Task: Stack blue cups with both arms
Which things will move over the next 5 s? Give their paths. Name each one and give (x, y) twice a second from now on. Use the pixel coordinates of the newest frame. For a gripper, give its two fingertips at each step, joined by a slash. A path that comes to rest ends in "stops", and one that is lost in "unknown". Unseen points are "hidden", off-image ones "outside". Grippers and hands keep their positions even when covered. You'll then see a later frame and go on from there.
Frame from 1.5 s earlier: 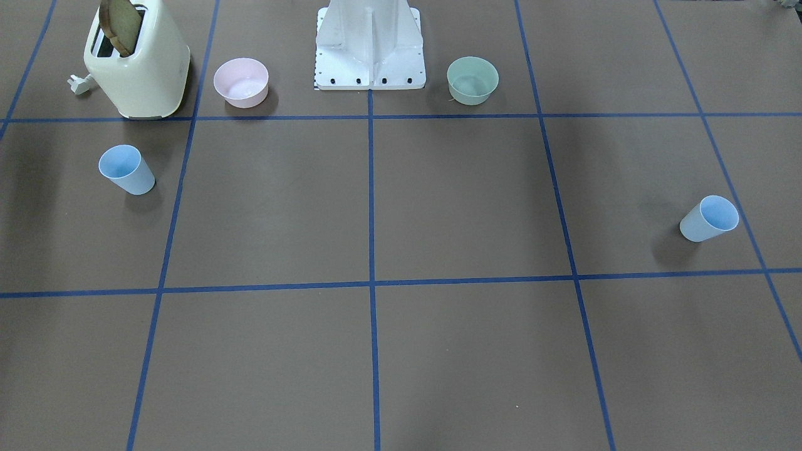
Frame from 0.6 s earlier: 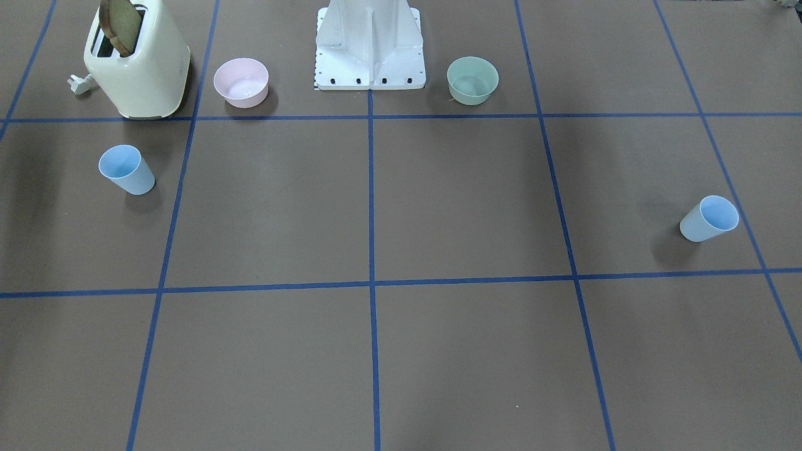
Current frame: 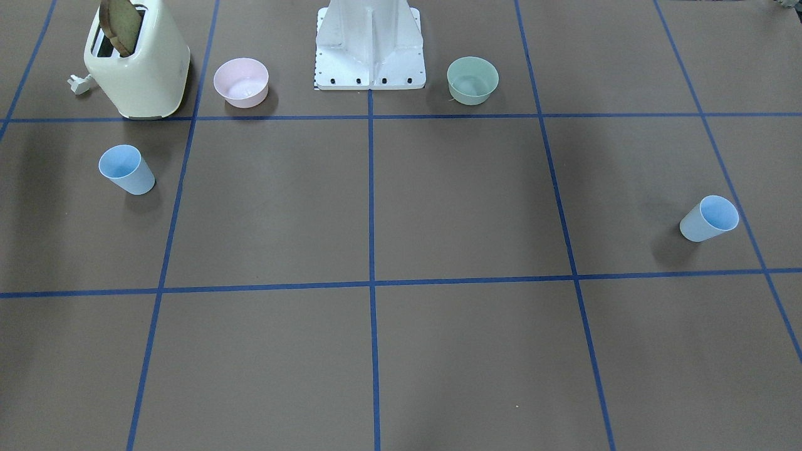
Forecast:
light blue cup: (709, 219) (709, 219) (709, 219) (709, 219) (709, 219) (709, 219) (709, 219) (709, 219) (712, 222) (697, 226) (650, 232)
robot's left gripper: outside outside outside/(766, 220) (794, 228)/(747, 222) (777, 226)/(733, 220) (772, 225)/(728, 219) (766, 226)/(724, 220) (761, 226)/(725, 221) (751, 227)/(730, 224) (740, 228)/(738, 227) (727, 234)/(725, 233)

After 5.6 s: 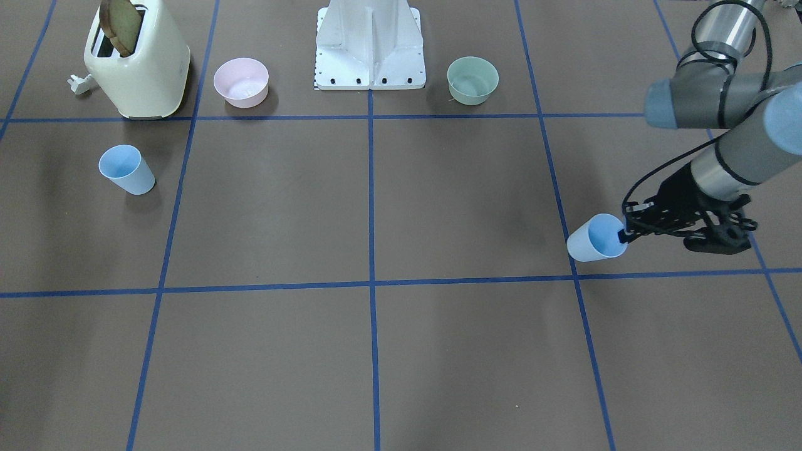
light blue cup: (597, 238) (510, 225) (461, 214) (445, 210) (442, 210) (440, 210) (440, 210) (440, 210) (440, 210) (437, 210) (425, 207)
robot's left gripper: (626, 238)/(625, 238) (522, 227)/(521, 227) (480, 211)/(479, 211) (464, 207)/(463, 207) (462, 207)/(461, 207) (462, 208)/(461, 208) (463, 208)/(462, 209) (463, 209)/(462, 209) (464, 209)/(463, 209) (463, 208)/(462, 208) (450, 205)/(448, 205)
robot's right gripper: outside (39, 170)/outside (96, 165)/(46, 167) (115, 168)/(66, 170) (119, 167)/(71, 169) (123, 165)/(79, 167) (122, 166)/(83, 168) (122, 166)/(86, 168) (120, 168)/(90, 169) (111, 172)/(107, 172) (122, 173)/(121, 173)

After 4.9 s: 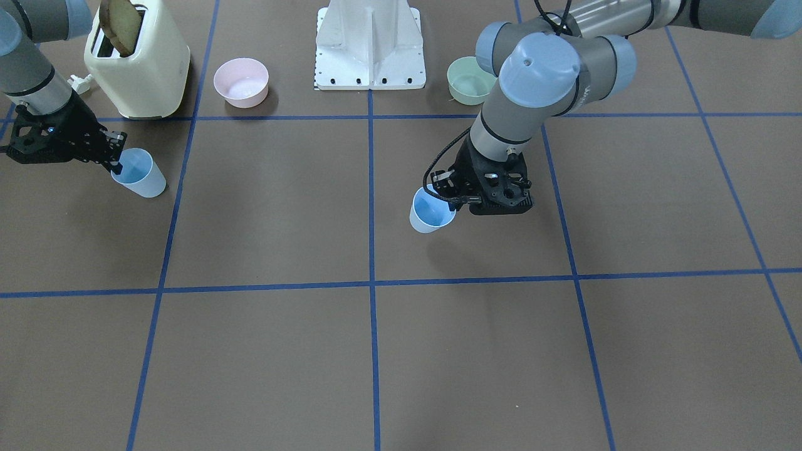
light blue cup: (432, 209) (403, 198) (380, 194) (377, 196) (375, 198) stops
light blue cup: (138, 173) (152, 181) (169, 189) (173, 190) (176, 191) (177, 192) (177, 192) (209, 191) (263, 186) (317, 182) (352, 179)
robot's left gripper: (455, 207)/(454, 207) (423, 194)/(422, 194) (402, 191)/(401, 191) (399, 195)/(398, 195) (397, 193)/(396, 193) (396, 192)/(394, 192) (400, 192)/(389, 193) (415, 183)/(373, 184) (481, 184)/(436, 180) (590, 195)/(543, 187) (634, 189)/(588, 179)
robot's right gripper: (119, 173)/(118, 173) (127, 178)/(126, 178) (150, 191)/(149, 191) (156, 193)/(155, 193) (157, 193)/(156, 193) (158, 193)/(156, 193) (158, 193)/(156, 193) (163, 194)/(161, 194) (208, 190)/(207, 190) (296, 180)/(295, 180) (338, 180)/(336, 180)

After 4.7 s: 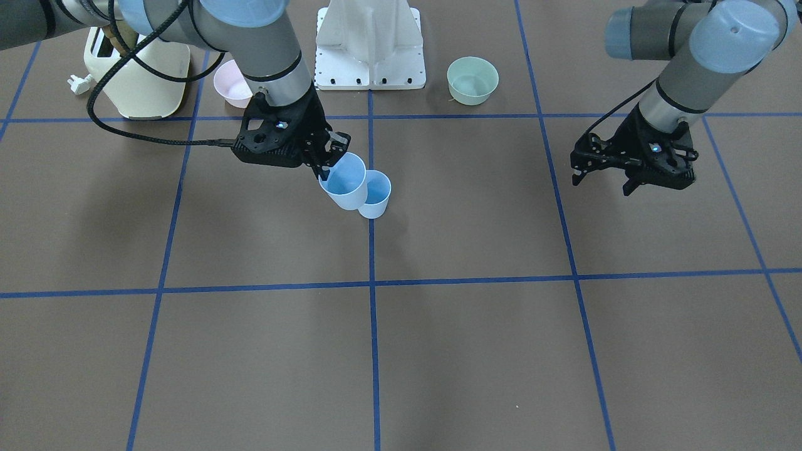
light blue cup: (343, 180) (360, 177) (364, 174) (367, 171) (368, 169) (367, 170) (367, 170) (366, 172) (367, 180) (369, 189) (369, 189)
robot's left gripper: (622, 192)/(575, 182) (636, 189)/(591, 178) (637, 190)/(591, 180) (637, 190)/(591, 180) (636, 190)/(591, 180) (637, 190)/(591, 180) (637, 190)/(591, 180) (637, 190)/(591, 180) (637, 190)/(591, 180) (637, 190)/(591, 180) (649, 194)/(603, 183)
robot's right gripper: (324, 181)/(323, 181) (343, 177)/(342, 177) (347, 172)/(346, 172) (351, 170)/(349, 170) (352, 169)/(351, 169) (350, 170)/(349, 170) (350, 171)/(348, 171) (349, 173)/(348, 173) (348, 176)/(347, 176) (360, 180)/(331, 175) (334, 202)/(285, 196)

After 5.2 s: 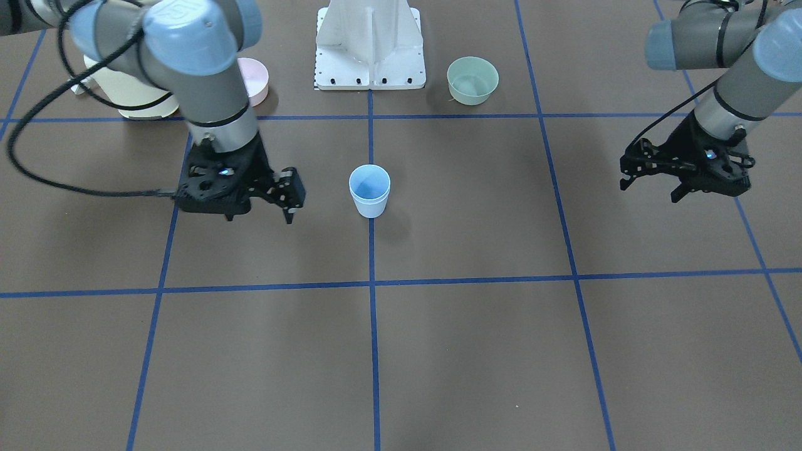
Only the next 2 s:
robot's left gripper: (672, 199)/(625, 187) (785, 209)/(734, 194) outside/(787, 194) stops
robot's right gripper: (290, 223)/(236, 220) (119, 265)/(54, 269) (8, 314)/outside outside outside

